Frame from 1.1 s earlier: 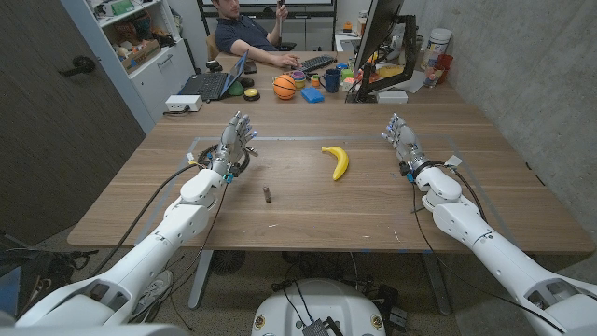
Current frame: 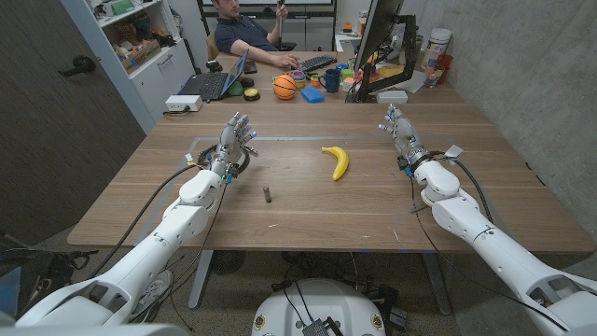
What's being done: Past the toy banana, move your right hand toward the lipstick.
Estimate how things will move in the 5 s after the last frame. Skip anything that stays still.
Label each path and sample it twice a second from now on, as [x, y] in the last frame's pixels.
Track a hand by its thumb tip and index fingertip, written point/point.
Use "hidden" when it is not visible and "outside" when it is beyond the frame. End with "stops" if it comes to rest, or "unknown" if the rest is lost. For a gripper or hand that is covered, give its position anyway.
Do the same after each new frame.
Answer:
right robot hand: [380, 126]/[391, 105] [379, 115]/[387, 95] [375, 107]/[381, 86] [369, 101]/[373, 79] [362, 96]/[363, 74] [346, 95]/[343, 77] [331, 98]/[327, 81] [315, 105]/[314, 89] [299, 119]/[296, 100] [286, 136]/[281, 115] [277, 153]/[269, 131]

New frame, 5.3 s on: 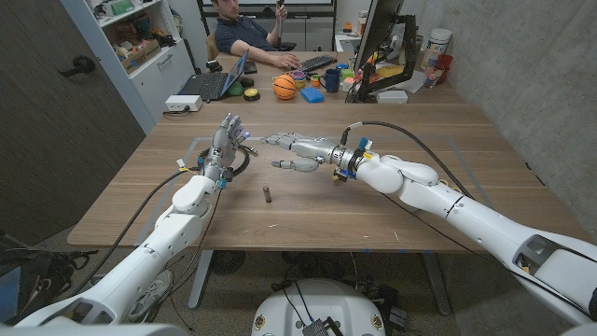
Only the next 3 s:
right robot hand: [272, 163]/[261, 140] [269, 177]/[256, 156] [268, 187]/[252, 169] [269, 192]/[249, 178] [268, 195]/[247, 182] stops

